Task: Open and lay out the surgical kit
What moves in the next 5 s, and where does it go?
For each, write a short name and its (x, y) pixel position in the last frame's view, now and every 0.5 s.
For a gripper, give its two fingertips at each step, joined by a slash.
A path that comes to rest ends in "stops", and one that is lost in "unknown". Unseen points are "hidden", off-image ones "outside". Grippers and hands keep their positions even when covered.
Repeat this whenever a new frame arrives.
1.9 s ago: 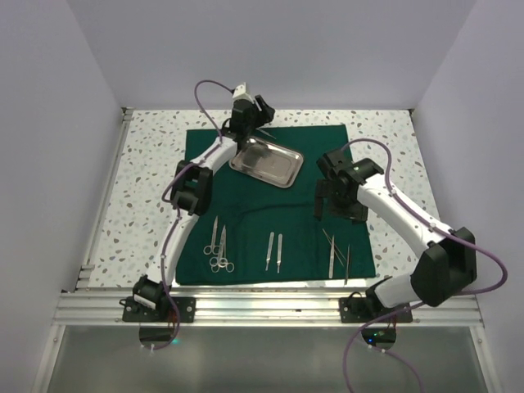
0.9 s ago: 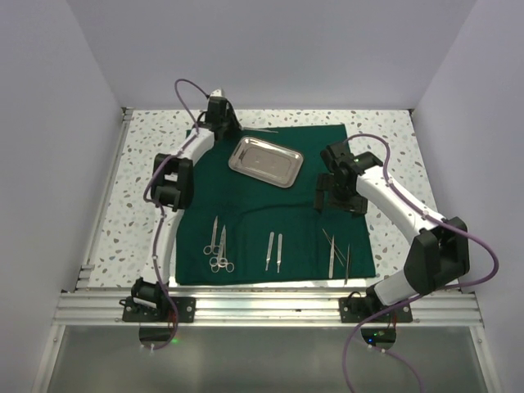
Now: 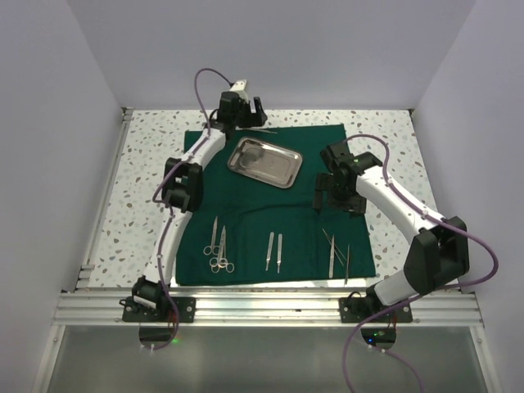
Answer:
steel tray: (265, 162) (265, 162) (265, 164) (263, 167) (262, 170) (261, 180) (261, 184) (261, 184) (261, 184) (261, 184) (260, 178)
steel scalpel handle: (260, 130) (260, 130) hidden (262, 133) (261, 133) (264, 149) (265, 196) (265, 196) (265, 196) (265, 195) (264, 190)
robot's left gripper: (248, 119)/(266, 118) (254, 129)/(271, 130) (256, 135)/(271, 141) (262, 137)/(262, 137) (261, 137)/(261, 137) (260, 145)/(260, 145) (255, 172)/(269, 183) (250, 158)/(264, 166) (192, 145)/(204, 144) (197, 154)/(208, 153) (198, 150)/(198, 150)
robot's right gripper: (321, 212)/(350, 216) (321, 212)/(350, 215) (321, 211)/(351, 215) (320, 211)/(349, 216) (318, 212)/(347, 216) (319, 211)/(348, 216) (320, 213)/(349, 219) (320, 212)/(349, 218) (308, 149)/(333, 157) (306, 146)/(326, 155) (317, 139)/(317, 139)

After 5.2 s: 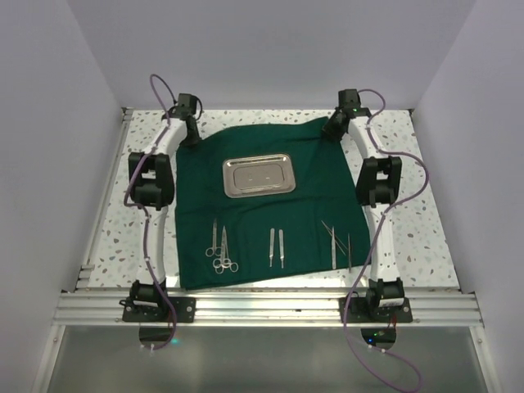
robot's left gripper: (190, 147)/(190, 147) (182, 138)/(198, 132) (186, 108)/(209, 103) (204, 139)/(225, 135) (207, 128)/(227, 122) (200, 116)/(219, 107) (224, 81)/(244, 89) (264, 143)/(278, 159) (270, 165)/(283, 182) (271, 171)/(284, 187) (272, 169)/(283, 182)
robot's right gripper: (324, 137)/(324, 137) (328, 122)/(340, 136) (334, 123)/(348, 138) (314, 129)/(330, 142) (317, 118)/(330, 133) (327, 108)/(338, 123) (318, 96)/(336, 110) (335, 171)/(360, 181) (348, 209)/(375, 220) (350, 216)/(377, 227) (351, 217)/(380, 228)

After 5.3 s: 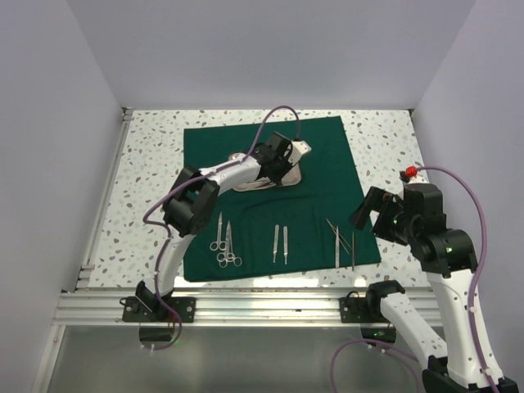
robot's left gripper: (279, 177)/(279, 177) (277, 174)/(277, 174) (270, 146)/(270, 146) (261, 132)/(271, 136) (250, 170)/(259, 174) (251, 182)/(259, 185) (256, 180)/(263, 183) (257, 180)/(258, 180) (258, 178)/(258, 178) (259, 180)/(259, 180) (271, 192)/(271, 192)
robot's right gripper: (351, 217)/(380, 227) (351, 218)/(380, 228) (352, 218)/(380, 229) (352, 217)/(380, 229) (352, 217)/(380, 229) (352, 217)/(379, 229) (351, 217)/(378, 229) (349, 212)/(376, 225) (348, 209)/(375, 221) (351, 203)/(378, 214) (343, 201)/(371, 207)

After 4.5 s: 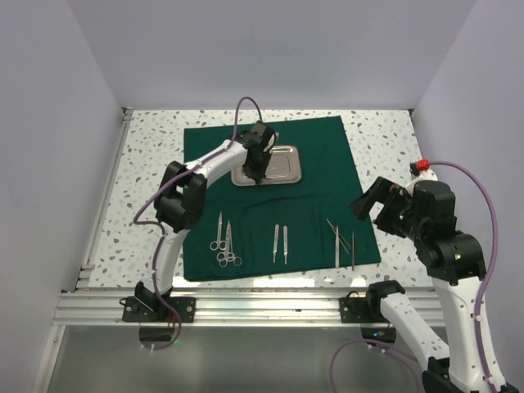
steel scalpel handle: hidden hidden (296, 256) (296, 256) (296, 256) (296, 256) (296, 256) (295, 254) (281, 249) (273, 246) (273, 245)
steel scalpel handle: (286, 245) (286, 245) (286, 245) (286, 245) (286, 245) (286, 245) (286, 245) (286, 245) (279, 244) stops
robot's left gripper: (259, 180)/(259, 180) (268, 191)/(268, 191) (287, 246)/(287, 246) (277, 243)/(304, 247) (292, 237)/(310, 247) (297, 234)/(312, 243) (299, 238)/(313, 247) (305, 242)/(306, 243) (295, 239)/(295, 239) (263, 226)/(288, 236) (247, 184)/(279, 192)
robot's right gripper: (351, 204)/(378, 215) (343, 200)/(371, 207) (344, 218)/(373, 220) (353, 219)/(384, 222) (357, 215)/(388, 221) (359, 213)/(390, 221) (358, 214)/(389, 222) (358, 213)/(389, 222) (354, 210)/(385, 218) (348, 206)/(379, 214) (350, 204)/(381, 210)

